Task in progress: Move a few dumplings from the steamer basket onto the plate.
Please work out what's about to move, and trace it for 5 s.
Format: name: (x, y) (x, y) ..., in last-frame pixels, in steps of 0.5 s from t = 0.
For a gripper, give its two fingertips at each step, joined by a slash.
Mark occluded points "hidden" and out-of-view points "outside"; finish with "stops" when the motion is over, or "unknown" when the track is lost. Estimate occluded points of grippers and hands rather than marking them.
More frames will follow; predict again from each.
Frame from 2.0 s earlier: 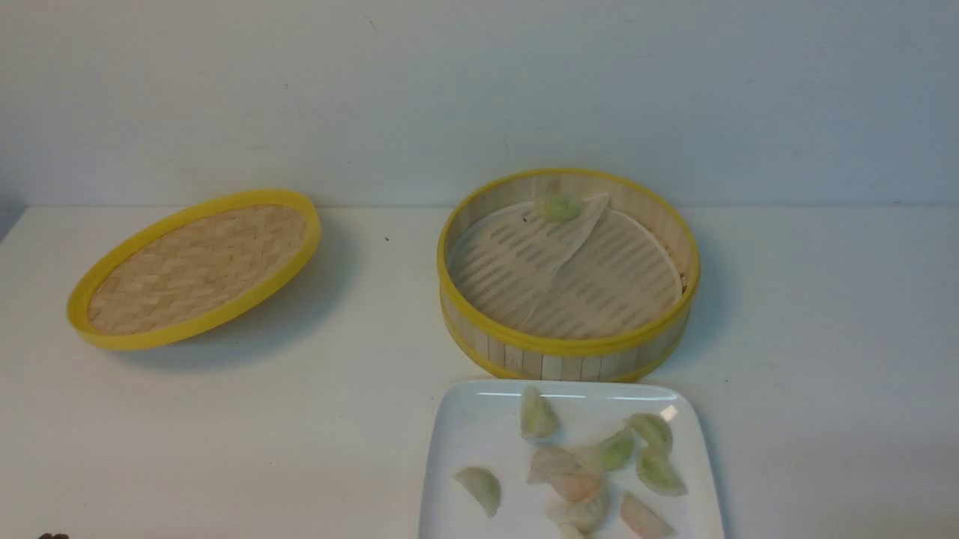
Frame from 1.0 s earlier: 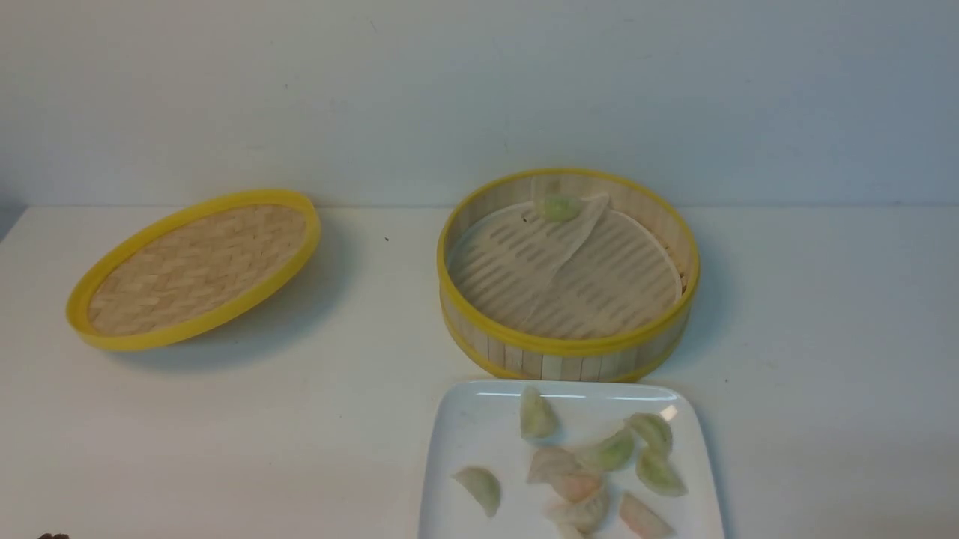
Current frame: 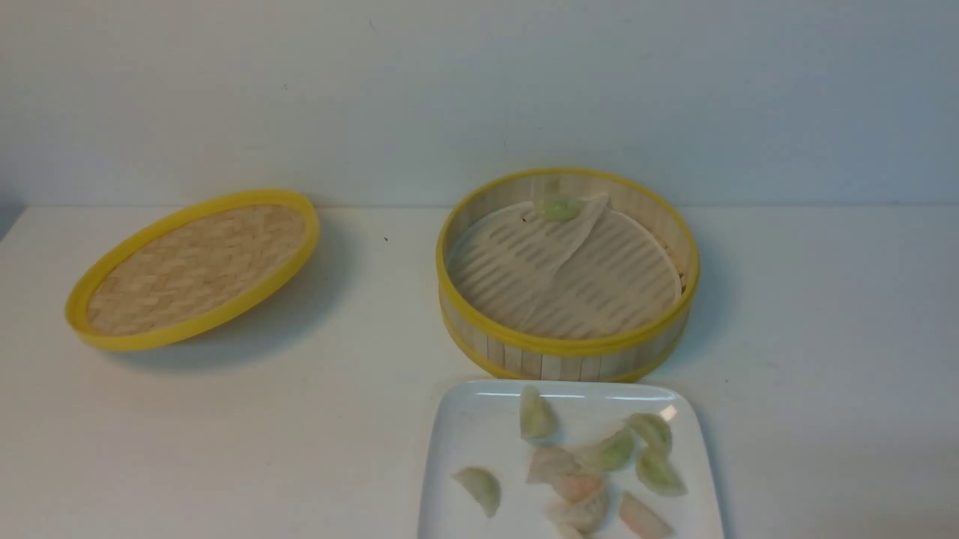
robot's left gripper: outside (131, 262)/(131, 262) (424, 85)/(424, 85) (536, 152)/(536, 152) (534, 207)/(534, 207) (498, 210)/(498, 210) (473, 159)/(474, 160) (454, 110)/(455, 110) (363, 210)/(364, 210) (251, 405)/(252, 406) (161, 442)/(163, 443)
robot's right gripper: outside outside outside outside outside outside outside outside outside outside (739, 96)/(739, 96)

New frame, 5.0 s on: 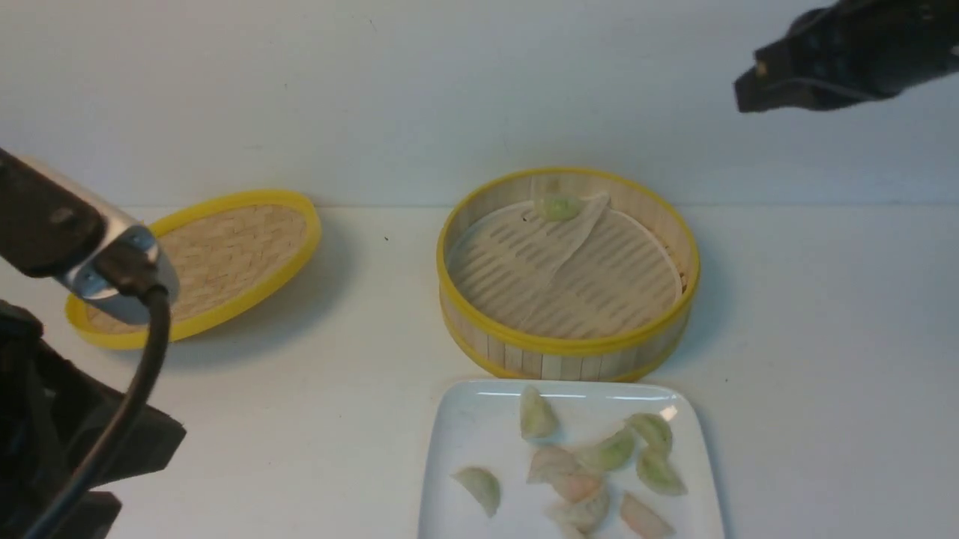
pale green dumpling: (559, 207) (559, 207) (559, 207) (562, 201) (575, 171) (588, 141) (629, 161) (628, 434) (599, 513) (581, 514) (578, 514)
robot's left gripper: (161, 442)/(163, 443) outside outside outside outside outside outside outside outside outside outside
robot's right gripper: (739, 96)/(739, 96) (613, 128)/(613, 128) (581, 178)/(597, 173) (551, 206)/(581, 193) (552, 214)/(577, 201) (569, 176)/(596, 162) (622, 135)/(655, 122) (636, 481)/(668, 461) outside/(653, 518) (647, 443)/(685, 420) outside

